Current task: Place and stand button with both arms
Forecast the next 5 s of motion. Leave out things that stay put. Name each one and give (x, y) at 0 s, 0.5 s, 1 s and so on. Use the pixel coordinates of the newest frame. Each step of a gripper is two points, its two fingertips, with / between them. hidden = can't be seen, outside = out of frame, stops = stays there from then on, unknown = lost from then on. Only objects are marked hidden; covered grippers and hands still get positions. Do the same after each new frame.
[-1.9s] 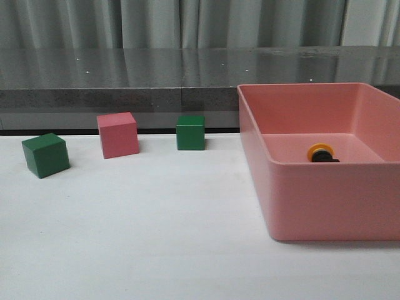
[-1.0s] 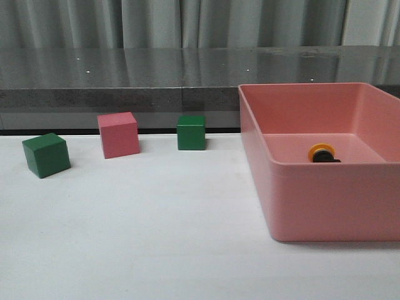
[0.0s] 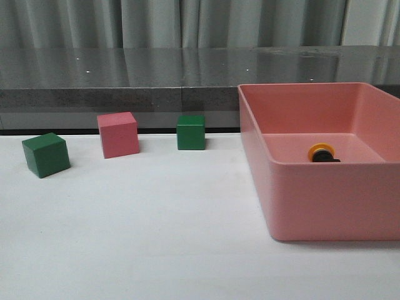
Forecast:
yellow-capped push button: (324, 161) (324, 161) (324, 161) hidden hidden (149, 126) (127, 190) (127, 196) stops
robot's right gripper: outside (320, 85)/(360, 87) (308, 153)/(343, 153) (308, 168)/(335, 169) (241, 61)/(264, 59) (130, 162)/(140, 146) (121, 208)/(129, 189) (116, 199)/(126, 178) (163, 32)/(163, 32) outside outside

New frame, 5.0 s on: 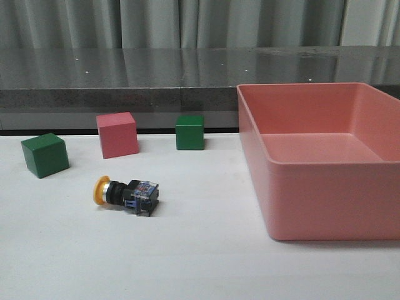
yellow-capped push button: (127, 196) (127, 196) (127, 196) (127, 196) (127, 196) (127, 196) (127, 196) (127, 196) (127, 200) (112, 153) (104, 129)
robot's left gripper: outside outside outside (1, 72)/(3, 72) (112, 110)/(116, 109) (125, 120)/(120, 128) (121, 159)/(108, 173) (120, 181)/(106, 202) (122, 196)/(116, 210) (102, 172)/(91, 182) (90, 127)/(77, 137)

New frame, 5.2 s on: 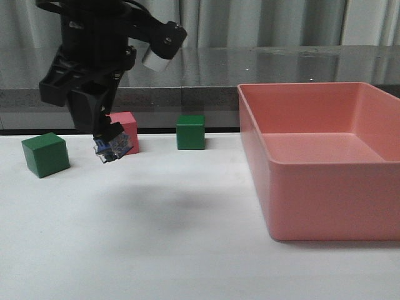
yellow-capped push button: (106, 135) (109, 145) (107, 162) (107, 172) stops
robot's left gripper: (96, 115)/(85, 128) (101, 124)/(90, 137) (103, 141)/(91, 154) (103, 154)/(92, 168) (103, 154)/(93, 169) (112, 148)/(95, 175) (106, 83)/(95, 109) outside outside stops

